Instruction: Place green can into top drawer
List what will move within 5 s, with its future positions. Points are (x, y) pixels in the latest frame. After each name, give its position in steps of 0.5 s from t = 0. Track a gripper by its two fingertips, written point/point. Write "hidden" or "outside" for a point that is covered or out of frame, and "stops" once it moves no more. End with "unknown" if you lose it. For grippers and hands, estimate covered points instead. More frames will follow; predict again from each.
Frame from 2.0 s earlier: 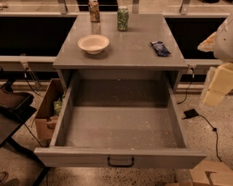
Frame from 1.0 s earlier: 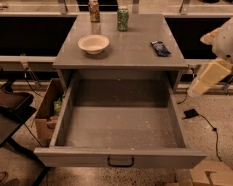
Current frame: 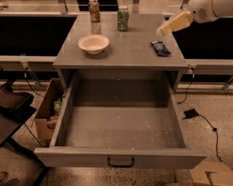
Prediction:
robot gripper: (158, 33)/(171, 15) (158, 25)/(173, 9) (153, 26)/(168, 10) (133, 25)/(149, 12) (121, 22)/(136, 10) (112, 19)/(128, 8) (111, 19)/(127, 8) (107, 21)/(127, 9) (106, 22)/(131, 11) (102, 22)/(131, 12) (100, 23)/(130, 13)

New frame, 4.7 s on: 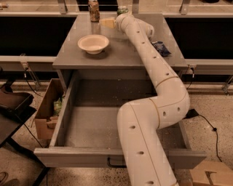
green can: (123, 19) (123, 19) (123, 19) (123, 19) (123, 19) (121, 18) (116, 18) (114, 18) (112, 18) (111, 17) (114, 8)
robot gripper: (100, 22)/(129, 12) (101, 24)/(131, 14) (103, 24)/(133, 14) (104, 23)/(134, 14) (101, 23)/(132, 14) (101, 22)/(128, 14) (105, 20)/(123, 14) (108, 19)/(120, 15) (107, 20)/(118, 15) (106, 18)/(117, 14) (110, 9)/(119, 6)

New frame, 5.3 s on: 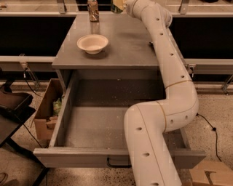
green can: (117, 1) (114, 3) (115, 5) (120, 7) (130, 12) (126, 19) (128, 21) (132, 32) (141, 34) (150, 35) (160, 43)
robot gripper: (114, 1)/(122, 0) (111, 3)/(119, 0) (111, 5)/(120, 1) (116, 7)/(125, 3) (124, 11)/(134, 7) (120, 17)/(131, 13) (122, 19)/(133, 16) (125, 30)/(137, 27) (133, 31)/(147, 28) (141, 33)/(158, 29) (151, 41)/(168, 37)

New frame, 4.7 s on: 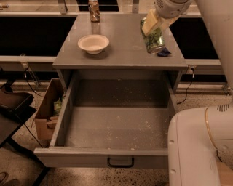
green can: (153, 35) (164, 47) (175, 59) (182, 65) (181, 61) (169, 77) (156, 93) (143, 108) (133, 115) (129, 117) (131, 112)
robot gripper: (144, 33)/(161, 29) (155, 46)/(171, 41) (165, 58)/(181, 53) (172, 65)/(187, 60) (172, 61)/(186, 55) (161, 78)/(173, 71) (150, 94)/(160, 87) (138, 109)/(147, 101) (129, 116)/(137, 108) (125, 119)/(132, 110) (127, 115)/(134, 106)

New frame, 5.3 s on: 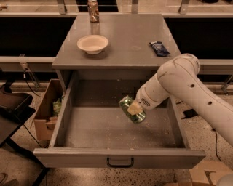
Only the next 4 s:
green can: (133, 109) (130, 115) (128, 111) (126, 104) (123, 104) (122, 105) (122, 104) (119, 104) (117, 98)
robot gripper: (129, 112)/(135, 104) (127, 116)/(134, 108) (126, 112)/(133, 104) (125, 107)/(131, 97) (122, 108)/(129, 97) (121, 109)/(127, 98) (122, 108)/(128, 96) (119, 115)/(133, 91) (119, 121)/(137, 86)

